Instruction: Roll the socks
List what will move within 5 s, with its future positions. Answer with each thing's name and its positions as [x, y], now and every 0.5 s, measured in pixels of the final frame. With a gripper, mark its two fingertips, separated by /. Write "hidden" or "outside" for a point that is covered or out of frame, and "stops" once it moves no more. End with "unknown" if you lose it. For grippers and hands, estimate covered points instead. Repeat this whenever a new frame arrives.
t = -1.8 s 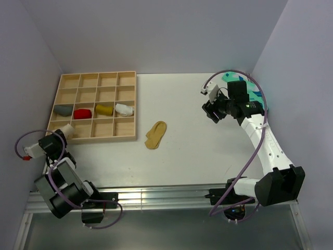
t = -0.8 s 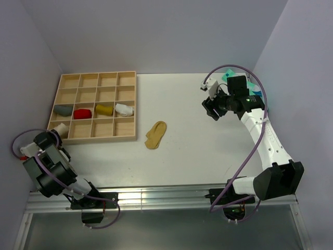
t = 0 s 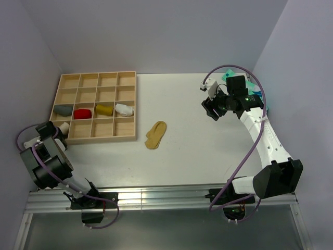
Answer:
mustard yellow sock: [156, 135] [156, 135] [156, 135] [156, 135] [156, 135] [156, 135] [156, 135] [156, 135] [156, 135] [156, 135] [161, 142]
robot's left gripper: [57, 134]/[56, 131] [58, 134]/[54, 126] [59, 134]/[54, 125] [57, 130]/[52, 119] [73, 117]/[73, 108] [108, 109]/[111, 102] [105, 99]/[108, 93] [107, 99]/[110, 93] [107, 99]/[110, 93] [110, 105]/[113, 99] [129, 125]/[133, 122]
robot's right gripper: [208, 114]/[215, 105] [208, 114]/[215, 105] [208, 114]/[215, 105] [208, 116]/[215, 107] [207, 121]/[213, 112] [179, 134]/[182, 127] [160, 150]/[161, 145] [150, 148]/[151, 143] [150, 150]/[151, 145] [152, 149]/[152, 146] [164, 151]/[164, 151]

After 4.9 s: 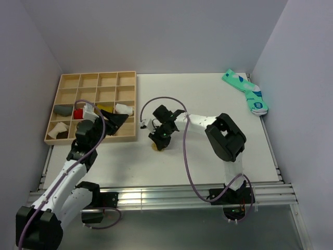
mustard yellow sock: [159, 139] [168, 151] [171, 153] [171, 153] [171, 153] [171, 153] [171, 152] [171, 152] [172, 155] [174, 157] [176, 157]
robot's left gripper: [123, 119]/[127, 115] [144, 139]/[147, 138] [142, 134]/[145, 134] [128, 128]/[131, 127] [128, 129]/[131, 128] [129, 130]/[133, 129] [130, 130]/[134, 129] [132, 129]/[136, 129] [138, 134]/[140, 134] [155, 150]/[156, 152] [172, 157]/[174, 159]
robot's right gripper: [159, 149]/[159, 149] [171, 161]/[171, 160] [171, 154]/[172, 150] [172, 158]/[173, 154] [171, 158]/[172, 154] [172, 161]/[173, 156] [172, 164]/[173, 159] [171, 161]/[172, 160] [174, 166]/[174, 165] [178, 164]/[178, 164] [179, 166]/[179, 166]

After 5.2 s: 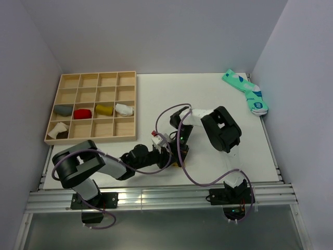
robot's left gripper: [176, 157]/[177, 159] [178, 160]/[179, 161] [177, 160]/[179, 163] [176, 159]/[179, 162] [178, 154]/[181, 158] [178, 156]/[182, 161] [178, 159]/[181, 163] [179, 161]/[180, 162] stops
robot's right gripper: [180, 166]/[180, 166] [180, 165]/[180, 165] [181, 164]/[181, 164] [181, 163]/[181, 163] [182, 163]/[182, 163] [182, 163]/[182, 163] [182, 162]/[182, 162] [182, 162]/[182, 162] [182, 161]/[184, 159] [189, 146]/[191, 142] [193, 148]/[194, 144]

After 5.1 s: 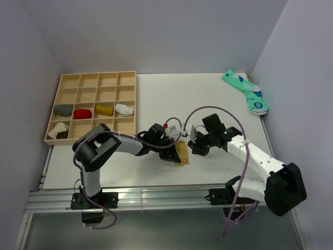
robot's left gripper: [180, 161]/[180, 161] [180, 161]/[180, 161] [181, 161]/[181, 161] [180, 161]/[180, 161] [179, 161]/[180, 161] [175, 154]/[178, 152] [167, 148]/[170, 147] [174, 149]/[178, 151] [185, 152]/[188, 155] [185, 156]/[187, 159] [188, 157]/[188, 157]
robot's right gripper: [192, 153]/[193, 149] [185, 164]/[185, 159] [184, 167]/[183, 160] [183, 165]/[182, 160] [182, 163]/[181, 161] [185, 168]/[185, 167] [185, 162]/[185, 162] [188, 159]/[188, 159] [189, 160]/[189, 159] [189, 159]/[189, 159] [189, 157]/[190, 154]

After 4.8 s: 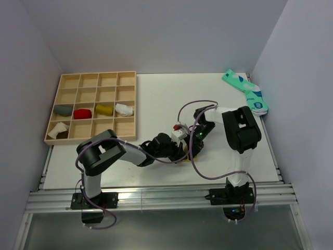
mustard yellow sock: [188, 153] [185, 152] [179, 155] [175, 155] [177, 156] [177, 157] [177, 157] [176, 157] [175, 158] [178, 158] [180, 158]
robot's left gripper: [187, 157]/[187, 157] [182, 158]/[182, 158] [176, 159]/[176, 159] [172, 161]/[172, 161] [174, 162]/[174, 162] [175, 162]/[175, 162] [175, 162]/[175, 162] [174, 162]/[174, 162] [173, 162]/[175, 161] [170, 160]/[174, 158] [173, 146]/[178, 145]
robot's right gripper: [189, 159]/[190, 158] [189, 150]/[191, 146] [191, 145]/[193, 142] [193, 142]/[196, 137] [192, 144]/[194, 138] [184, 166]/[184, 159] [179, 167]/[178, 161] [177, 164]/[177, 160] [178, 162]/[178, 161] [182, 161]/[182, 161] [183, 162]/[183, 161]

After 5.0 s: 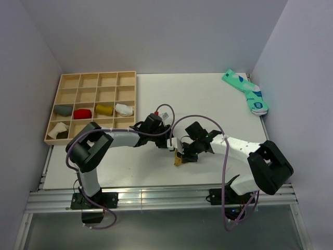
robot's left gripper: [173, 147]/[178, 146] [175, 149]/[180, 148] [177, 151]/[178, 151] [171, 151]/[171, 151] [167, 151]/[167, 151] [167, 151]/[168, 151] [158, 152]/[162, 152] [172, 149]/[176, 152] [170, 153]/[175, 156] [174, 155]/[174, 155] [178, 155]/[178, 155]
robot's right gripper: [183, 162]/[182, 161] [182, 162]/[182, 161] [182, 162]/[182, 161] [182, 161]/[182, 161] [178, 158]/[178, 158] [178, 157]/[178, 156] [178, 157]/[178, 156] [178, 157]/[178, 157] [178, 157]/[178, 157] [178, 157]/[178, 157] [181, 157]/[183, 154]

